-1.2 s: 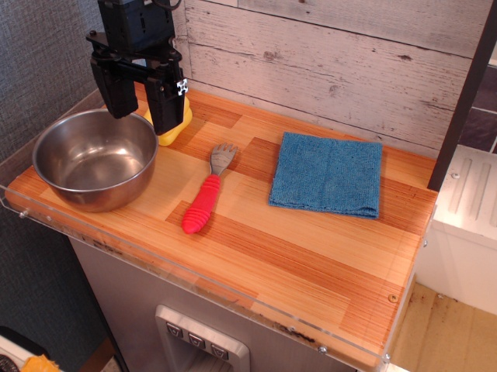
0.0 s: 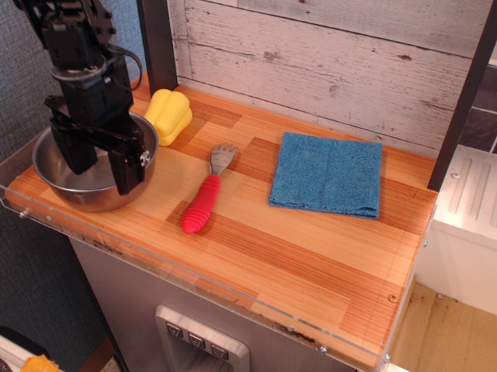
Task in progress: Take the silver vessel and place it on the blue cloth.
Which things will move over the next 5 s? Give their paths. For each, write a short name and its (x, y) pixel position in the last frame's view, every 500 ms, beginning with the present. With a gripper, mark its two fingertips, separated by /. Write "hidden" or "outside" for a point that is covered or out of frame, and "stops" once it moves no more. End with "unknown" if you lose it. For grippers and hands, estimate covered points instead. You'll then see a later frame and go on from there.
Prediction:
silver metal bowl: (96, 160) (96, 160) (94, 161) (109, 163) (156, 158) (233, 143) (309, 127) (312, 146) (316, 167) (319, 176) (318, 177)
black robot gripper: (82, 170)/(129, 191) (106, 177)/(140, 200) (123, 178)/(143, 194) (137, 163)/(149, 172) (178, 149)/(190, 158) (257, 138)/(268, 148) (335, 128)/(346, 138) (324, 142)/(347, 157) (257, 129)/(302, 145) (165, 113)/(217, 127) (124, 118)/(174, 135)

